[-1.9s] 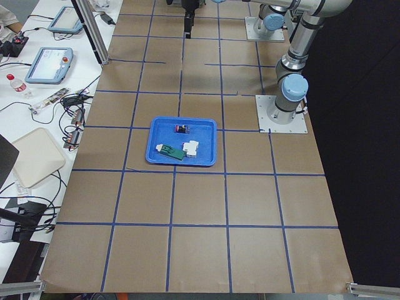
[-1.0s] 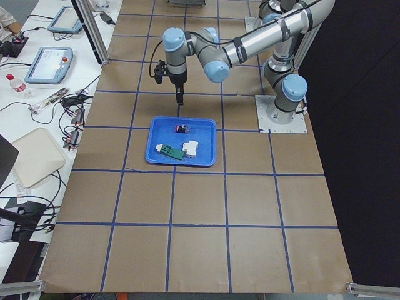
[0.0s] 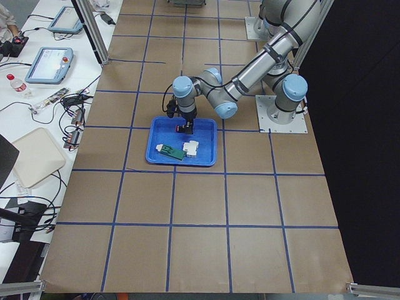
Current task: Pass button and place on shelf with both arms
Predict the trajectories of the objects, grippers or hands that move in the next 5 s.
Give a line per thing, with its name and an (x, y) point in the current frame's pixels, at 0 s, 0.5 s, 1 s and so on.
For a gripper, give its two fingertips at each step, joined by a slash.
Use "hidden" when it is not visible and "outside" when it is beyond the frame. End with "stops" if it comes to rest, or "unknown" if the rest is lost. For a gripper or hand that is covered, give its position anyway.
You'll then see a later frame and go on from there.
red and black push button: (182, 129) (182, 129) (180, 124) (178, 118) (178, 83) (186, 46) (190, 25) (194, 10) (195, 6) stops
robot's left gripper: (192, 134)/(194, 120) (190, 137)/(192, 124) (190, 134)/(191, 129) (181, 121)/(185, 117) (177, 84)/(182, 83) (183, 50)/(188, 50) (187, 26)/(192, 27) (191, 14)/(197, 15) (192, 10)/(198, 11) stops

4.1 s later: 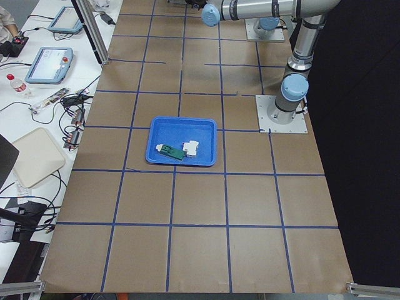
robot's left gripper: (192, 10)/(198, 11) (192, 9)/(198, 10) (192, 9)/(197, 10) (192, 8)/(197, 10) (191, 8)/(197, 9) (191, 7)/(197, 9) (191, 7)/(197, 9) (191, 7)/(197, 8) (185, 3)/(201, 8) (182, 20)/(198, 22) (186, 41)/(203, 39)
robot's right gripper: outside outside outside outside outside outside (200, 0)/(193, 0) (199, 0)/(193, 0) outside outside outside

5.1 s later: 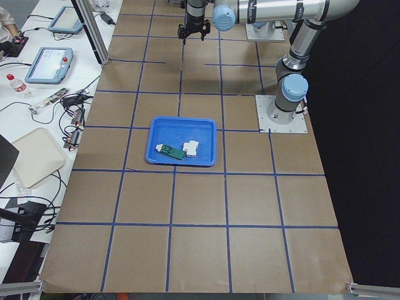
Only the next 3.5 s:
robot's left gripper: (185, 45)/(201, 41) (185, 52)/(199, 46) (184, 52)/(192, 41) (183, 48)/(185, 36) (191, 49)/(190, 36) (195, 49)/(195, 37) stops

